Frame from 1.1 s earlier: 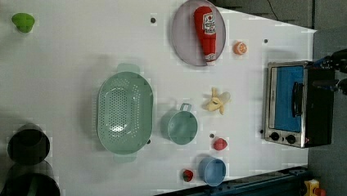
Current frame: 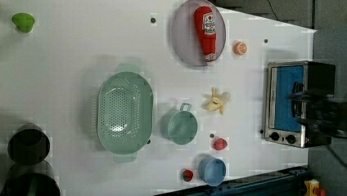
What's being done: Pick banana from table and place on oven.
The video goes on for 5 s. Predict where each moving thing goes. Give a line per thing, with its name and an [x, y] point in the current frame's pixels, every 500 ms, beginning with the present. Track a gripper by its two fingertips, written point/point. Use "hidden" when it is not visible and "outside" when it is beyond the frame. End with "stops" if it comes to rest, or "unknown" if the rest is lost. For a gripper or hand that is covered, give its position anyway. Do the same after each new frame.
peeled toy banana: [217, 101] [217, 101] [217, 101] [224, 99] [236, 96] [247, 93] hidden hidden [341, 105] [330, 108] [326, 108]
black robot gripper: [287, 97]/[297, 121] [236, 103]/[249, 122] [219, 99]/[232, 116] [221, 96]/[232, 111] [229, 97]/[238, 108] [236, 97]/[244, 106] outside outside [332, 109]/[339, 117] [321, 104]/[330, 117] [326, 89]/[338, 107]

